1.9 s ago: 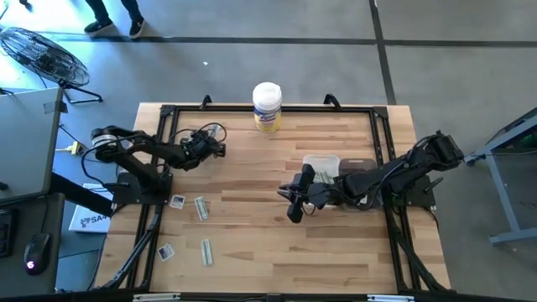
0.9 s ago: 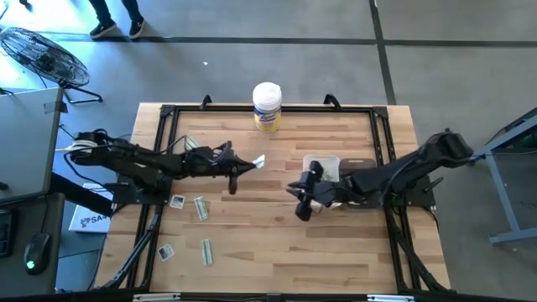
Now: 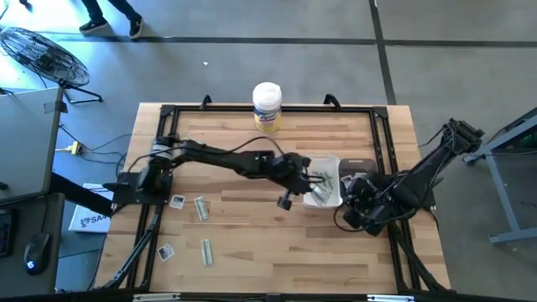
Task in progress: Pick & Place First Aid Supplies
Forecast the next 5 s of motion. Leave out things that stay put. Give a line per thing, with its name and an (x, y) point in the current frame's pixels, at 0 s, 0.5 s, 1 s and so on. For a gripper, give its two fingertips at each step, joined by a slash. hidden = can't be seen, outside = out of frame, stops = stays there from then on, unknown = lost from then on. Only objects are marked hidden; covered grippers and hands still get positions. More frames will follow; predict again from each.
robot's left gripper: (312, 189)/(312, 189) (316, 180)/(316, 180) (318, 176)/(317, 178) (320, 174)/(318, 178) (278, 176)/(277, 181) (236, 175)/(236, 180) (215, 165)/(217, 169) (202, 147)/(206, 148) (197, 146)/(203, 147) (198, 148)/(202, 149) (201, 149)/(201, 149)
robot's right gripper: (344, 196)/(346, 193) (340, 200)/(342, 196) (339, 197)/(341, 193) (339, 197)/(341, 193) (336, 197)/(338, 194) (335, 198)/(337, 194) (334, 194)/(336, 191) (332, 190)/(334, 186) (331, 185)/(333, 181) stops

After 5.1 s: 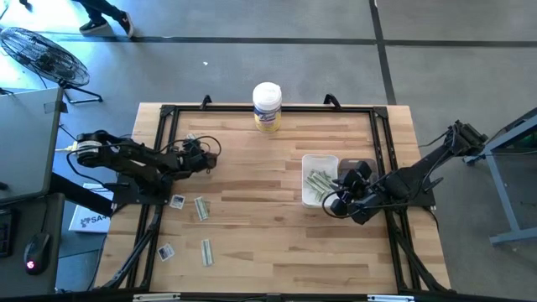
wrapped adhesive bandage: (193, 143) (240, 155) (273, 164) (301, 171) (309, 181) (308, 188) stops
robot's left gripper: (202, 149)/(202, 149) (239, 158)/(239, 158) (267, 170)/(267, 170) (297, 175)/(297, 175) (315, 178)/(315, 178) (315, 183)/(316, 185) (307, 185)/(309, 190) (248, 200)/(250, 204) (214, 213)/(217, 216) (208, 210)/(212, 216) (205, 216)/(209, 224)
robot's right gripper: (330, 184)/(332, 181) (327, 184)/(329, 181) (322, 187)/(324, 183) (326, 199)/(327, 194) (327, 203)/(328, 199) (326, 201)/(327, 197) (326, 201)/(328, 197) (326, 201)/(327, 197) stops

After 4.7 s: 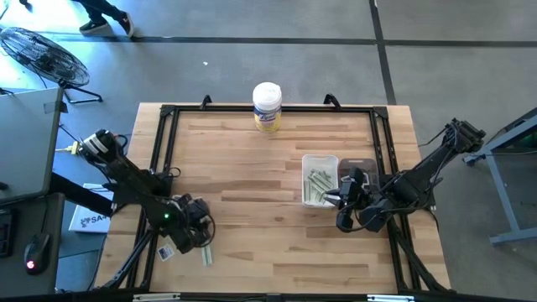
wrapped adhesive bandage: (201, 208) (204, 210) (207, 212) (238, 224) (279, 198) (310, 182) (320, 177) (318, 178) (316, 181) stops
robot's left gripper: (208, 214)/(213, 222) (205, 216)/(208, 223) (208, 216)/(208, 217) (238, 231)/(238, 231) (274, 200)/(274, 200) (313, 184)/(313, 184) (324, 178)/(324, 178) (321, 181)/(322, 183) (320, 184)/(321, 189) (271, 220)/(271, 222) (224, 253)/(225, 258)

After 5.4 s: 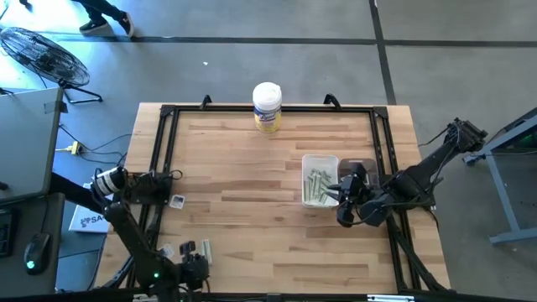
wrapped adhesive bandage: (206, 253) (210, 249) (214, 250) (261, 228) (299, 205) (316, 188) (319, 179) stops
robot's left gripper: (209, 266)/(211, 276) (211, 257)/(212, 267) (216, 260)/(216, 260) (262, 244)/(262, 244) (297, 203)/(297, 203) (317, 184)/(317, 184) (318, 180)/(318, 183) (321, 182)/(322, 190) (271, 212)/(271, 220) (218, 216)/(221, 222) (178, 210)/(183, 215)
robot's right gripper: (325, 192)/(327, 188) (325, 192)/(326, 188) (325, 192)/(326, 188) (326, 198)/(327, 194) (331, 209)/(331, 204) (330, 207)/(330, 202) (330, 207)/(330, 202) (329, 206)/(330, 201) (329, 206)/(329, 201) (328, 202)/(329, 197) (327, 199)/(329, 195)

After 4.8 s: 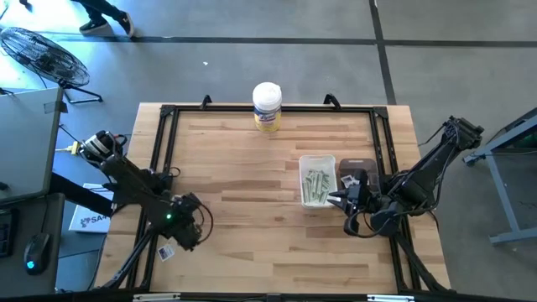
square alcohol wipe packet: hidden hidden hidden (177, 201) (177, 201) hidden hidden hidden hidden hidden (222, 204)
robot's left gripper: (184, 210)/(189, 216) (177, 198)/(181, 202) (181, 203)/(185, 208) (207, 208)/(209, 214) (184, 205)/(185, 210) (175, 205)/(176, 209) (206, 209)/(207, 214) (232, 214)/(232, 218) (221, 210)/(223, 215) (219, 204)/(223, 207) (219, 203)/(222, 206)

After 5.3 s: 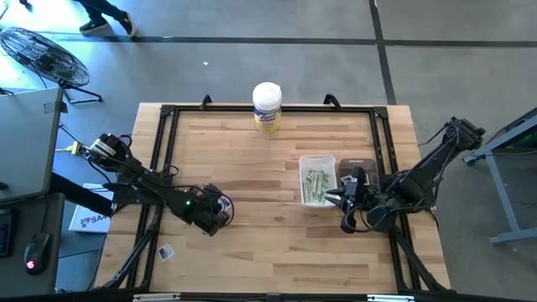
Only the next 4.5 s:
square alcohol wipe packet: (223, 204) (222, 205) (222, 205) (237, 210) (262, 219) (272, 219) (276, 217) (276, 216) (288, 208) (319, 191)
robot's left gripper: (220, 202)/(223, 205) (216, 201)/(221, 205) (218, 203)/(219, 204) (226, 204)/(227, 204) (257, 215)/(258, 215) (270, 219)/(270, 219) (276, 213)/(276, 214) (277, 209)/(277, 210) (278, 206)/(279, 209) (259, 207)/(262, 215)
robot's right gripper: (325, 197)/(326, 193) (325, 197)/(326, 193) (325, 197)/(326, 193) (325, 196)/(326, 192) (319, 203)/(320, 198) (282, 225)/(281, 218) (280, 225)/(277, 215) (278, 218)/(277, 217) (277, 218)/(277, 217) (304, 194)/(304, 194)

